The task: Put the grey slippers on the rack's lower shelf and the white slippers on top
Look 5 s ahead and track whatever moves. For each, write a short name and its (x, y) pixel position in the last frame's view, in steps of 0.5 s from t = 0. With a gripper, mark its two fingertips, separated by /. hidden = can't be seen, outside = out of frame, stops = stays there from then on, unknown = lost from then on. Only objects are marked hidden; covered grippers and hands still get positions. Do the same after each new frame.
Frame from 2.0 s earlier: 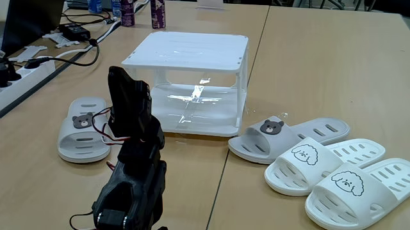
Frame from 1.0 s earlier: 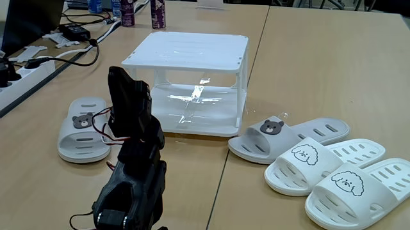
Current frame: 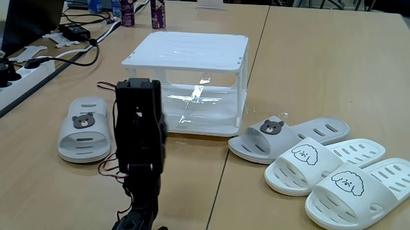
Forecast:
grey slipper with bear: (84, 130) (84, 130) (84, 130) (86, 125) (93, 123) (106, 120) (147, 115) (160, 107) (162, 101) stops
gripper: (158, 106)/(158, 106) (82, 114)/(80, 125) (79, 120)/(78, 133) (84, 108)/(83, 113) (68, 51)/(67, 52) (118, 106)/(118, 106) (159, 100)/(159, 100) (165, 82)/(165, 82) (169, 83)/(169, 83) (169, 88)/(166, 99) (167, 97)/(165, 108)

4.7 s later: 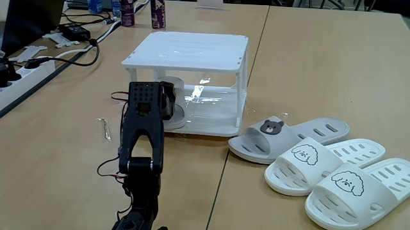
grey slipper with bear: (289, 139) (289, 139) (289, 139) (290, 139) (292, 138) (294, 137) (285, 123) (245, 122) (211, 122) (191, 118) (212, 102)
gripper: (168, 90)/(166, 101) (161, 99)/(159, 111) (196, 107)/(196, 107) (242, 125)/(239, 135) (266, 116)/(262, 130) (288, 116)/(287, 117) (279, 93)/(279, 94) (235, 102)/(235, 102) (189, 102)/(189, 102) (176, 90)/(176, 90) (205, 80)/(205, 80)

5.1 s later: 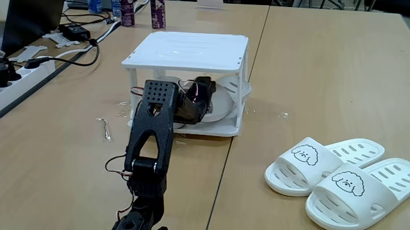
grey slipper with bear: (217, 99) (217, 102) (205, 113) (206, 111) (207, 109) stops
white slipper with dog: (324, 165) (324, 165) (324, 165) (324, 165) (324, 165) (324, 165) (324, 165) (328, 163) (331, 160) (335, 157) (316, 69)
gripper: (209, 80)/(209, 80) (209, 82)/(206, 95) (204, 89)/(200, 103) (206, 88)/(202, 100) (206, 79)/(204, 89) (199, 91)/(194, 108) (218, 96)/(217, 96) (280, 152)/(276, 164) (310, 143)/(306, 159) (329, 131)/(329, 133) (333, 44)/(333, 44)

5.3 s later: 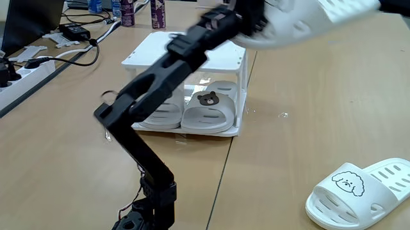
white slipper with dog: (304, 15) (208, 12) (134, 13) (147, 28) (160, 42) stops
gripper: outside outside outside (160, 11)/(157, 26) (160, 23)/(157, 41) (156, 14)/(154, 28) (220, 84)/(219, 88) (291, 168)/(289, 172) (323, 175)/(319, 186) (348, 176)/(346, 190) (362, 167)/(358, 181)

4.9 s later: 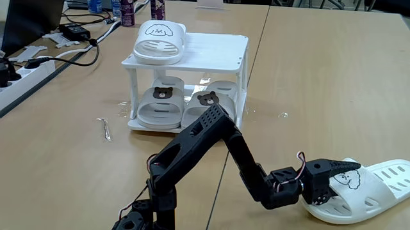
white slipper with dog: (361, 190) (363, 186) (373, 151) (332, 33) (232, 8) (211, 17) (213, 41) (211, 43) stops
gripper: (362, 167)/(359, 181) (357, 164)/(354, 177) (386, 127)/(385, 128) outside outside outside (212, 19)/(209, 30) (209, 20)/(204, 40) outside/(195, 14) (173, 19)/(173, 19) (118, 60)/(118, 60)

